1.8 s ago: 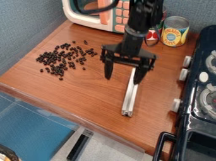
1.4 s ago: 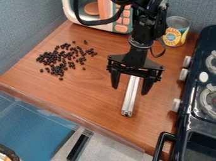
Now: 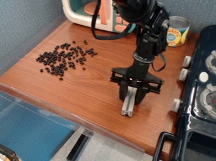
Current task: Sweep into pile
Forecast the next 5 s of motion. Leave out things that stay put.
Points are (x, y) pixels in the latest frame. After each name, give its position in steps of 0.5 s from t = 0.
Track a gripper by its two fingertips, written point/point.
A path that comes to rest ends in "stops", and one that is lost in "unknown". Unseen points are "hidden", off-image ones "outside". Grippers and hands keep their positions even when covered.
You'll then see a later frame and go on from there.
silver aluminum bar: (131, 92) (127, 84) (103, 66) (67, 49) (35, 32) (33, 37) (31, 43) (29, 48) (30, 51) (31, 53) (33, 55)
black robot gripper: (122, 101)/(137, 105) (118, 93)/(132, 96) (93, 75)/(107, 78) (58, 57)/(70, 60) (25, 37)/(36, 41) (23, 43)/(34, 47) (21, 48)/(32, 52) (19, 54)/(29, 58) (19, 57)/(29, 61) (21, 59)/(30, 63) (22, 61)/(31, 65)

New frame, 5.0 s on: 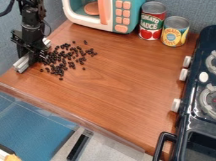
silver aluminum bar: (33, 55) (39, 61) (44, 66) (57, 74) (75, 83) (86, 85) (91, 78) (72, 50) (53, 33) (47, 39) (46, 43)
black beans: (64, 59) (67, 60) (69, 60) (75, 64) (84, 69) (90, 71) (94, 72) stops
black robot gripper: (22, 61)/(31, 65) (28, 67)/(38, 71) (34, 73)/(45, 77) (46, 80)/(58, 85) (64, 89)/(75, 94) (75, 92)/(87, 97) (79, 86)/(92, 90) (61, 59)/(74, 62) (42, 41)/(55, 44) (37, 45)/(48, 49) (36, 48)/(46, 52)

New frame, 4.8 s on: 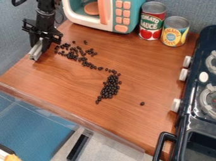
silver aluminum bar: (44, 42) (49, 43) (55, 43) (61, 44) (74, 48) (82, 53) (89, 64) (92, 65) (94, 59) (93, 54) (78, 44)
black beans: (94, 72) (95, 72) (95, 72) (95, 72) (99, 73) (101, 75) (104, 79) (106, 81) (108, 82) (109, 84) (109, 84)
black robot gripper: (33, 48)/(44, 52) (39, 48)/(49, 53) (45, 48)/(54, 54) (51, 49)/(59, 54) (64, 52)/(71, 58) (71, 58)/(78, 64) (77, 68)/(85, 75) (80, 69)/(89, 76) (83, 65)/(92, 71) (82, 61)/(92, 65) (67, 53)/(77, 56)

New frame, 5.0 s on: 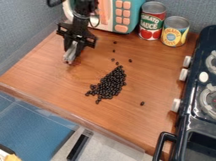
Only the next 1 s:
black robot gripper: (67, 53)/(77, 56) (66, 49)/(75, 54) (66, 47)/(74, 52)

